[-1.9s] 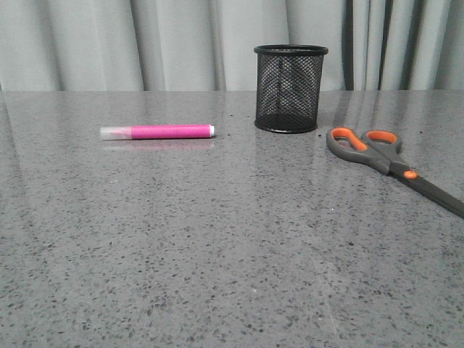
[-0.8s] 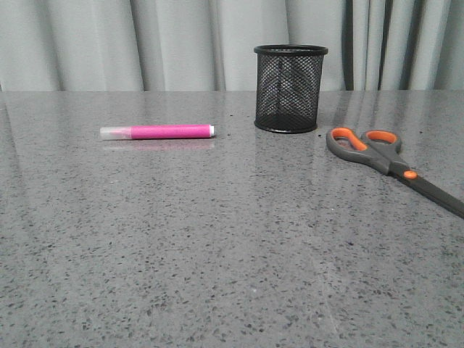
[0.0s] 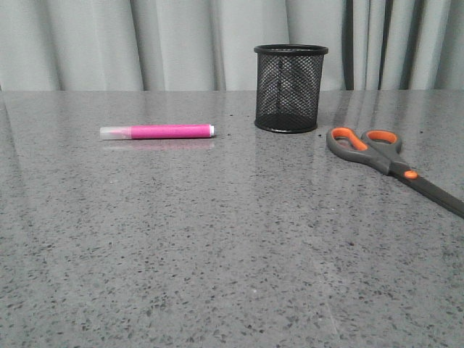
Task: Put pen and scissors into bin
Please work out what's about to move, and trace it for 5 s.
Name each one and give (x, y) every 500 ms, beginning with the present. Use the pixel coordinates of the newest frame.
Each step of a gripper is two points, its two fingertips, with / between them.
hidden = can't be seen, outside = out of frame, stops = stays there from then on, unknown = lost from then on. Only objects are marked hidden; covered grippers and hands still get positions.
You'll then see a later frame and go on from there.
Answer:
pink pen: (157, 132) (157, 132) (157, 132) (157, 132) (157, 132) (157, 132) (157, 132) (153, 133) (142, 36) hidden hidden
robot's left gripper: outside outside outside outside (55, 58)/(64, 64) (150, 109)/(152, 121) (158, 129)/(159, 141) (155, 138)/(155, 142) (144, 65)/(143, 67) outside outside

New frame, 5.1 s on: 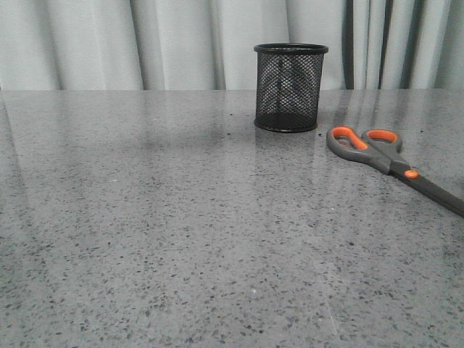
pink pen: hidden (299, 4) (303, 10) (301, 51) (297, 75) stops
robot's left gripper: outside (299, 8)/(306, 7) (306, 19)/(312, 18) (307, 27)/(324, 25) outside outside outside stops
robot's right gripper: outside outside outside outside outside outside outside (450, 86)/outside (405, 141)/(434, 132) (380, 166)/(412, 156) (374, 160)/(406, 150)

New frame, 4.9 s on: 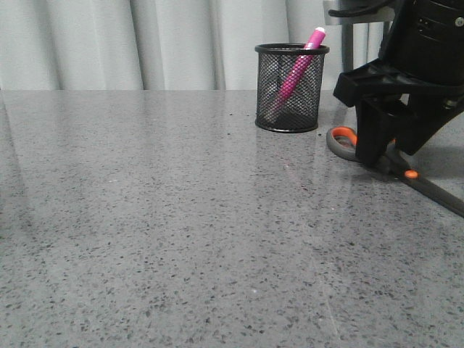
gray and orange scissors: (393, 165) (393, 165) (393, 165) (391, 163) (364, 122) (319, 55) (283, 8) (282, 36) (278, 47) stops
robot's right gripper: (375, 160)/(407, 150) (374, 161)/(406, 152) (375, 170)/(408, 161) (383, 168)/(401, 163) (384, 48)/(402, 45) outside outside (276, 27)/(292, 25) (272, 10)/(300, 8) outside outside

